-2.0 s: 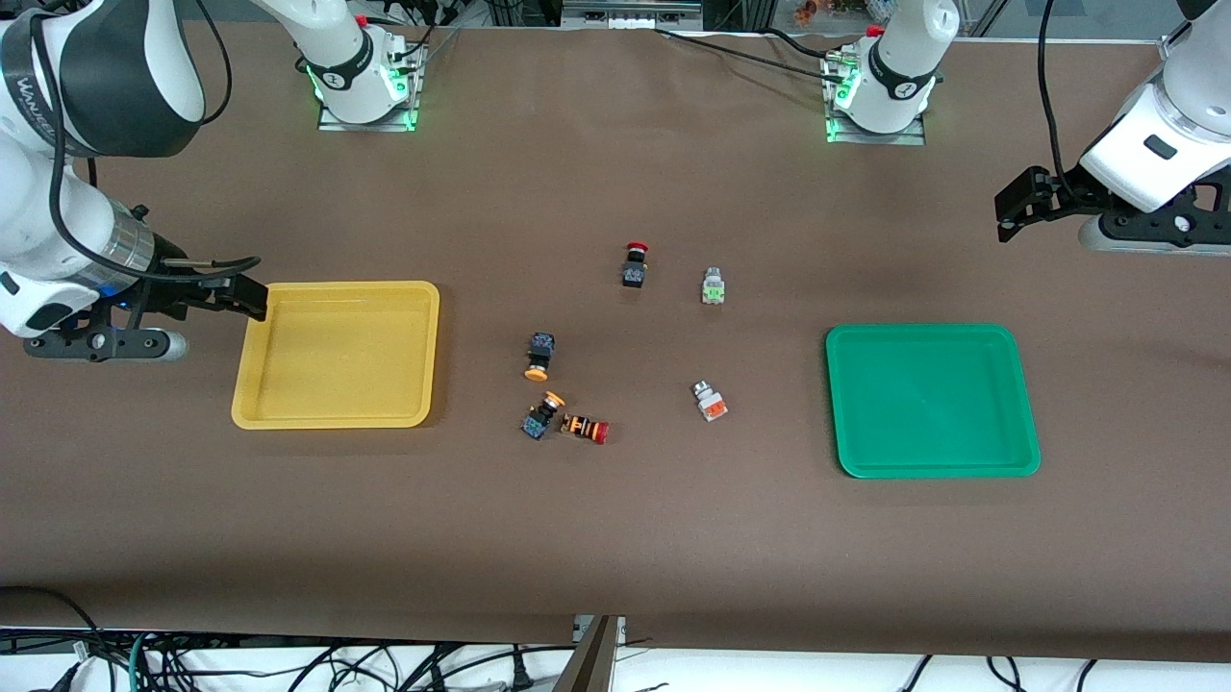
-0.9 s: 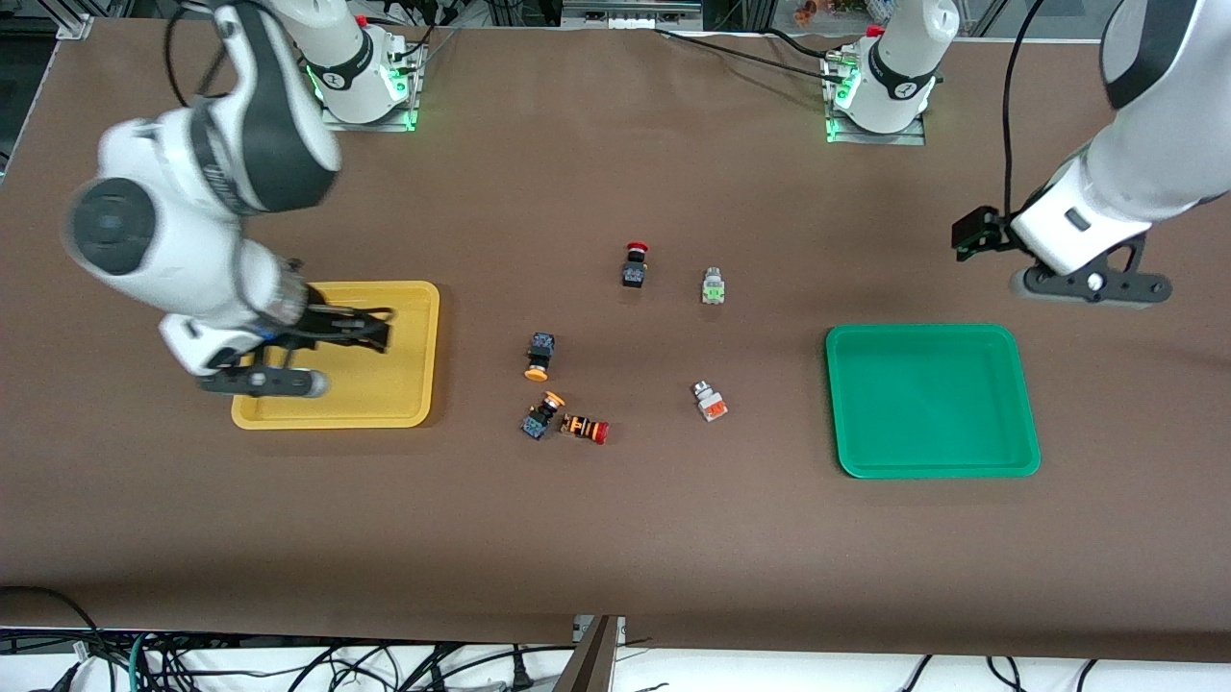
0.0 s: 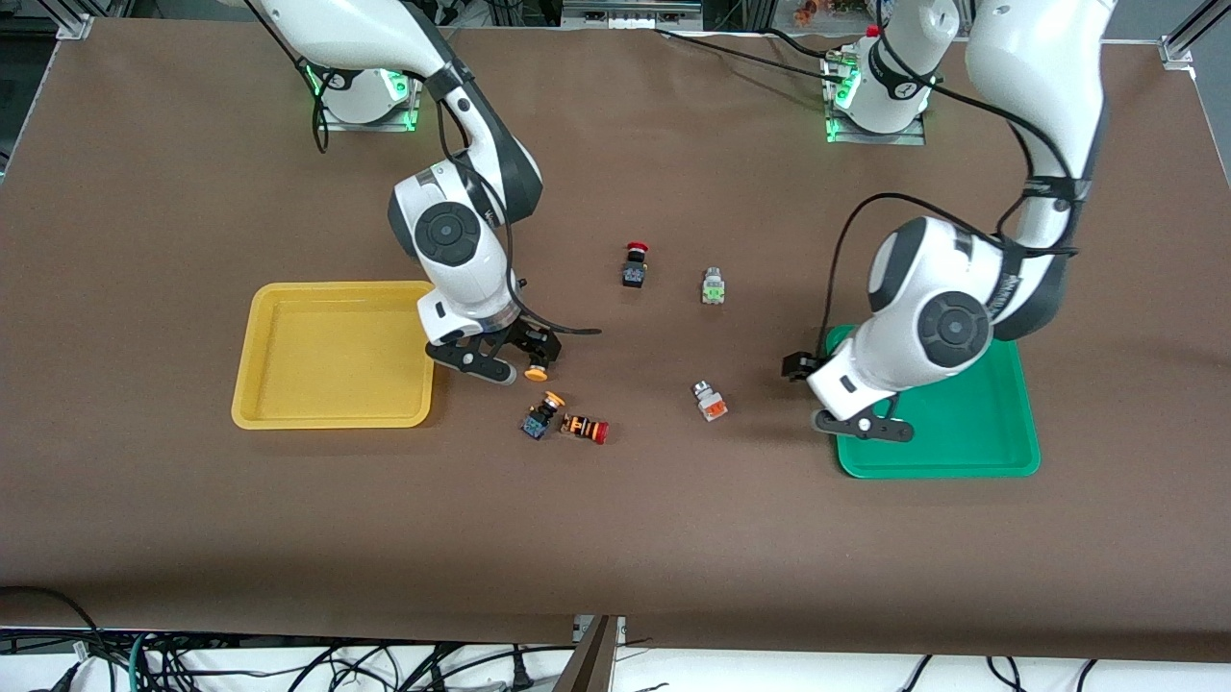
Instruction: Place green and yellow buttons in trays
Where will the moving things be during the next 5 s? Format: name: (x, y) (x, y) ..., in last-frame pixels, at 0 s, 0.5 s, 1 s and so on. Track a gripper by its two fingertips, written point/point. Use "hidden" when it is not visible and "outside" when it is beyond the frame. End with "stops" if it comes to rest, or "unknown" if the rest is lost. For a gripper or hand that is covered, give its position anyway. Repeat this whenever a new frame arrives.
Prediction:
yellow-capped black button: (539, 356) (539, 356) (539, 356) (539, 356) (539, 356) (532, 360) (481, 374) (392, 380) (292, 366) (275, 358) (286, 363)
white and orange button: (710, 400) (710, 400) (710, 400) hidden hidden (796, 393) (881, 388) hidden hidden (862, 396) (862, 396)
robot's left gripper: (792, 376)/(848, 384) (720, 394)/(773, 392) (696, 417)/(744, 403) (682, 413)/(726, 400) (699, 413)/(720, 407) (785, 403)/(809, 402) (862, 398)/(885, 404) (844, 392)/(885, 403) (790, 329)/(846, 339) (703, 292)/(753, 296) (685, 283)/(729, 287)
robot's right gripper: (494, 342)/(542, 359) (512, 343)/(558, 360) (518, 340)/(561, 353) (523, 339)/(560, 349) (531, 348)/(554, 353) (531, 351)/(552, 356) (472, 364)/(495, 367) (378, 369)/(403, 370) (280, 356)/(304, 356) (266, 346)/(289, 346) (268, 348)/(299, 349)

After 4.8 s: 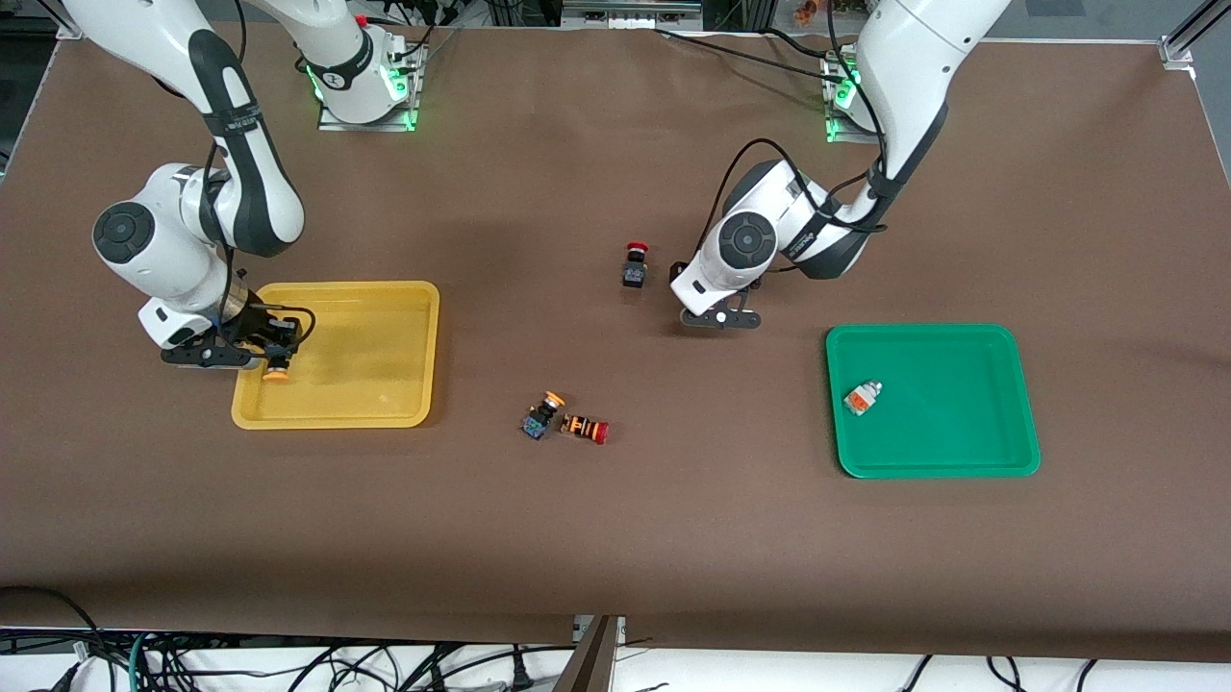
robot's left gripper: (685, 281)/(733, 284) (695, 289)/(719, 291) (779, 314)/(802, 317) (937, 384)/(961, 393) (920, 398)/(951, 409) (947, 366)/(1011, 387) (1032, 279)/(1114, 295) (1073, 303)/(1156, 308) (1069, 268)/(1154, 273) (1067, 268)/(1151, 273) (1047, 266)/(1131, 274)
robot's right gripper: (271, 347)/(293, 348) (276, 349)/(325, 351) (383, 355)/(432, 359) (458, 374)/(505, 382) (498, 394)/(542, 407) (509, 407)/(550, 424) (519, 412)/(547, 425) (525, 416)/(544, 424) (490, 416)/(512, 423) (404, 404)/(428, 408) (355, 381)/(378, 382)

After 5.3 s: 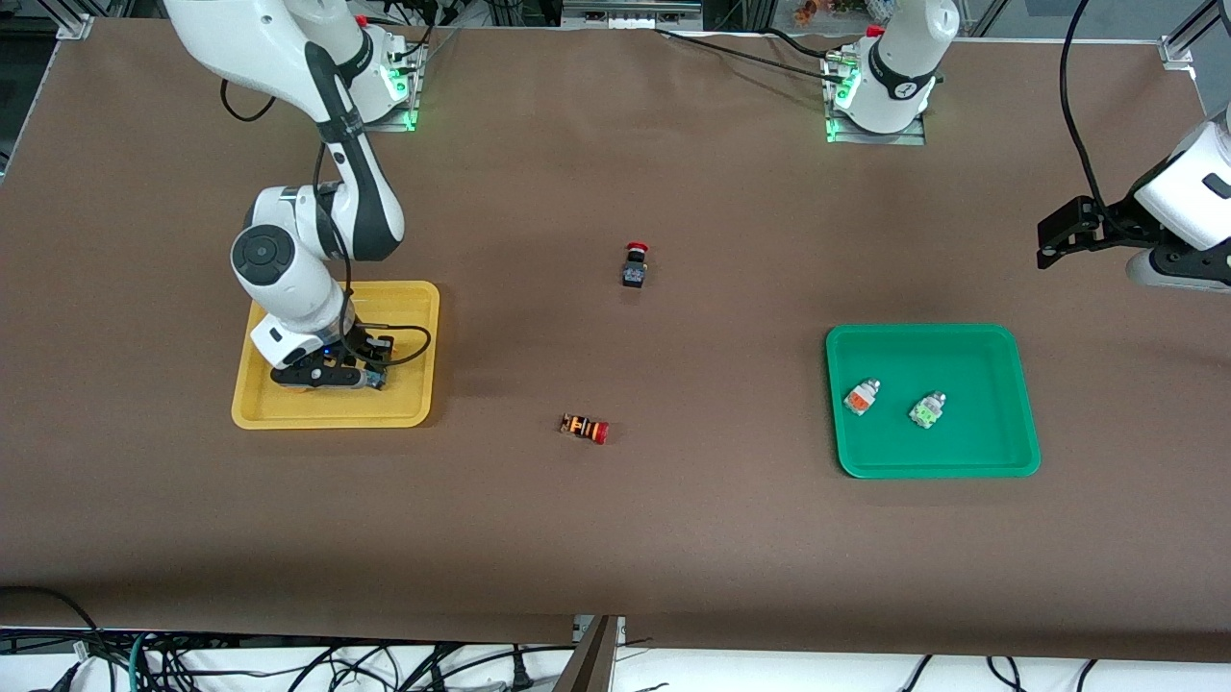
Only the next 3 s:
robot's right gripper: (353, 367)/(379, 368) (316, 354)/(368, 357) (265, 344)/(328, 346) (240, 356)/(305, 356) (164, 336)/(229, 335) (93, 283)/(167, 284) (87, 286)/(163, 285)

